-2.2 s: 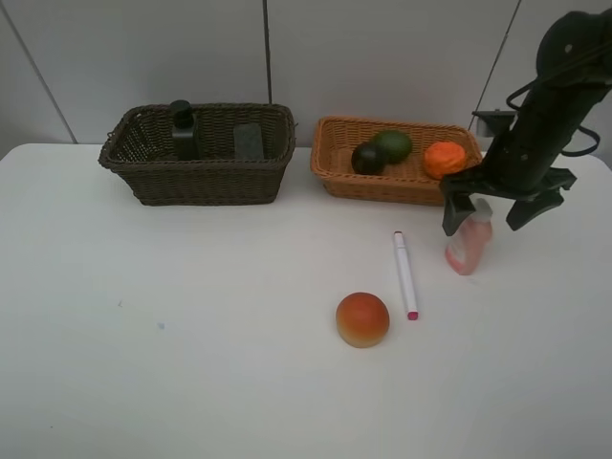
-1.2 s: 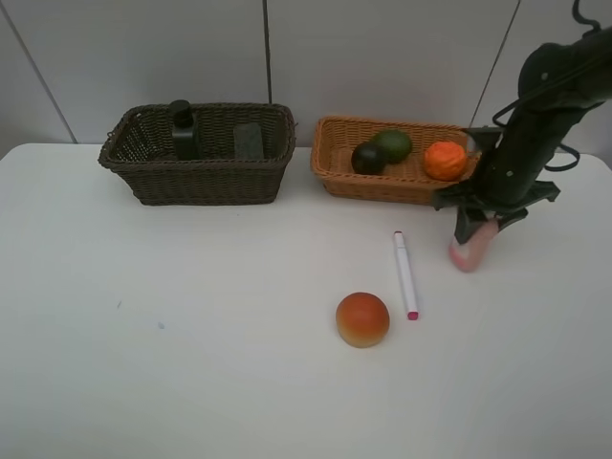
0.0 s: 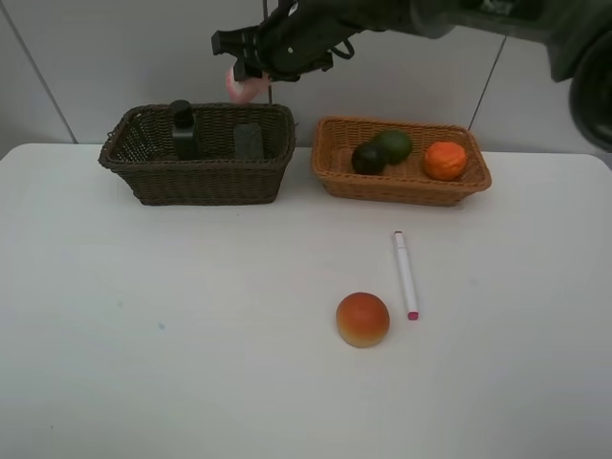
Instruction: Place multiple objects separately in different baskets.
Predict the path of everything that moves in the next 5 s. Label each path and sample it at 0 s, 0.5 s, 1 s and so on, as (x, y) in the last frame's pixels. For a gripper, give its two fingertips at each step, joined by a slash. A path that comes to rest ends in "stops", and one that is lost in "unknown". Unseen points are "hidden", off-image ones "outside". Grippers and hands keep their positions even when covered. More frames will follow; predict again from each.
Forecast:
pink bottle with white cap: (248, 82) (242, 149) hidden hidden hidden hidden hidden hidden hidden hidden hidden
white marker with pink ends: (405, 275) (405, 275) (405, 275) (405, 275) (405, 275) (405, 275) (405, 275) (405, 275) (405, 275) (401, 276) (398, 202)
dark grey rectangular eraser: (249, 149) (239, 145) (235, 147) stops
black robot gripper: (239, 80)/(269, 79) (225, 111)/(272, 114) (210, 85)/(274, 89) (272, 150)/(336, 141) (334, 215)/(399, 193) (373, 275)/(444, 265) (370, 277)/(436, 268) (366, 286)/(426, 274) (387, 281)/(417, 273) (390, 278)/(409, 273) (387, 203)/(406, 199)

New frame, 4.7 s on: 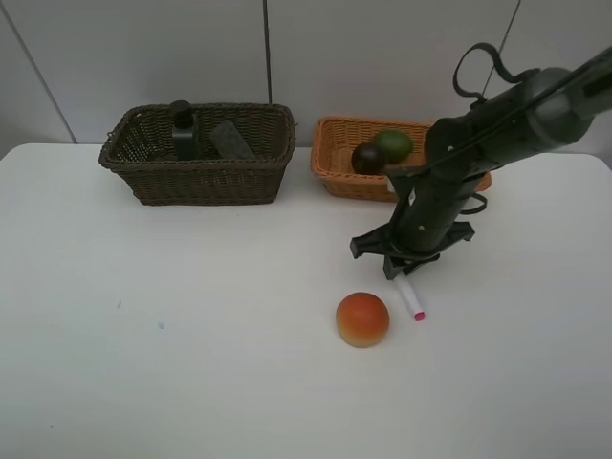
white marker with pink ends: (401, 278) (392, 144) (306, 66) (259, 57) (261, 118) (265, 140) stops
black robot gripper: (390, 278)/(407, 273) (381, 146)/(401, 143) (295, 73)/(313, 72) (249, 71)/(265, 70) (238, 118)/(266, 120) (273, 158)/(319, 150) (330, 204)/(391, 178) (344, 282)/(407, 254) (344, 321)/(405, 295) (337, 338)/(399, 309) (332, 348)/(394, 318)

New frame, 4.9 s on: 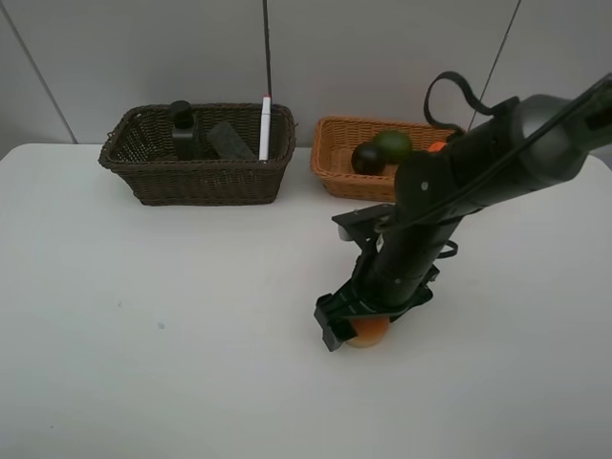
round orange-brown bun: (362, 319) (363, 320) (363, 320) (363, 313) (382, 221) (418, 159) (411, 163) stops
black robot gripper: (332, 349)/(394, 318) (333, 346)/(393, 317) (337, 342)/(392, 315) (342, 332)/(393, 307) (360, 233)/(408, 215) (397, 159)/(443, 155) (395, 138)/(451, 138) (456, 108)/(509, 107) (554, 82)/(598, 81) outside outside

